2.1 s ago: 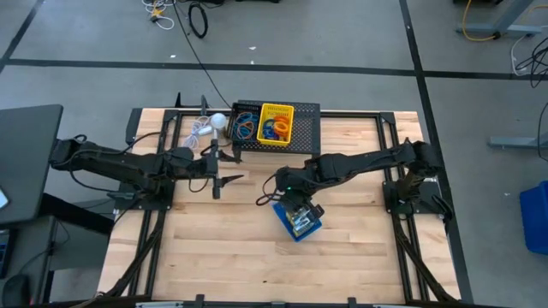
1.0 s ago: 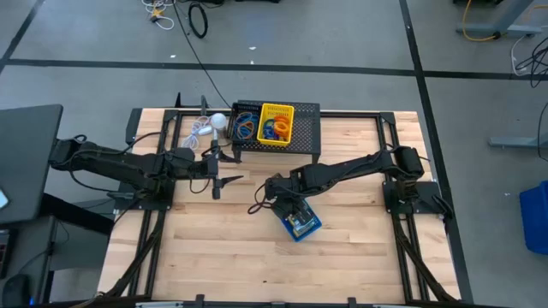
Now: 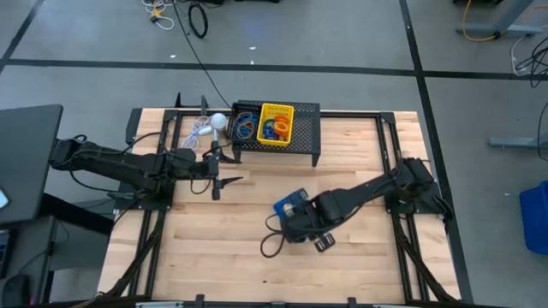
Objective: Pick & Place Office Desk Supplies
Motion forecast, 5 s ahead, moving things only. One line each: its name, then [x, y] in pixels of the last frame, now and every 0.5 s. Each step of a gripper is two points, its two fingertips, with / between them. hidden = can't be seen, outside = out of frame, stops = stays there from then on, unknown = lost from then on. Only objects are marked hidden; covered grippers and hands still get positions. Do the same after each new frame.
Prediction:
blue basket with battery packs: [298, 214] [296, 213] [294, 212] [293, 211] [290, 210] [288, 208] [292, 207] [299, 192] [307, 175] [311, 148] [313, 129]
robot's right gripper: [305, 226]/[299, 215] [317, 247]/[311, 234] [312, 242]/[307, 229] [310, 235]/[305, 223] [304, 234]/[299, 222] [299, 230]/[294, 220] [297, 225]/[296, 224] [307, 220]/[307, 220] [308, 199]/[308, 199] [311, 168]/[311, 167] [308, 147]/[308, 147]

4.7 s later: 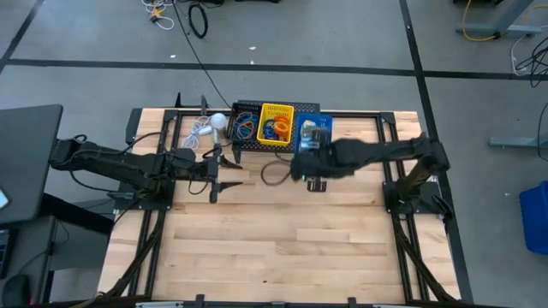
blue basket with battery packs: [313, 136] [313, 125] [308, 125] stops
robot's left gripper: [243, 168]/[243, 182] [243, 168]/[243, 182] [243, 168]/[243, 182] [243, 168]/[243, 182] [243, 168]/[243, 182] [243, 169]/[242, 183] [239, 195]/[232, 208] [226, 164]/[223, 179] [224, 159]/[223, 174] [231, 161]/[231, 175] [232, 161]/[232, 176]
robot's right gripper: [311, 157]/[311, 157] [309, 141]/[309, 141] [307, 143]/[307, 142] [304, 146]/[304, 144] [304, 150]/[304, 143] [293, 151]/[295, 136] [284, 165]/[285, 147] [366, 193]/[358, 172] [353, 232]/[344, 217] [349, 226]/[342, 212] [354, 216]/[349, 201]

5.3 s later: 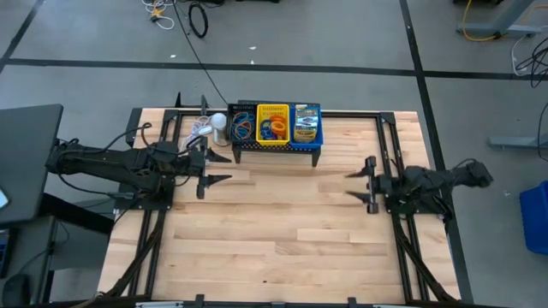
robot's left gripper: [232, 161]/[232, 175] [229, 158]/[229, 172] [208, 159]/[208, 172] [216, 170]/[216, 182] [216, 185]/[212, 197] [214, 193]/[209, 204] stops
robot's right gripper: [345, 195]/[344, 180] [342, 184]/[342, 170] stops

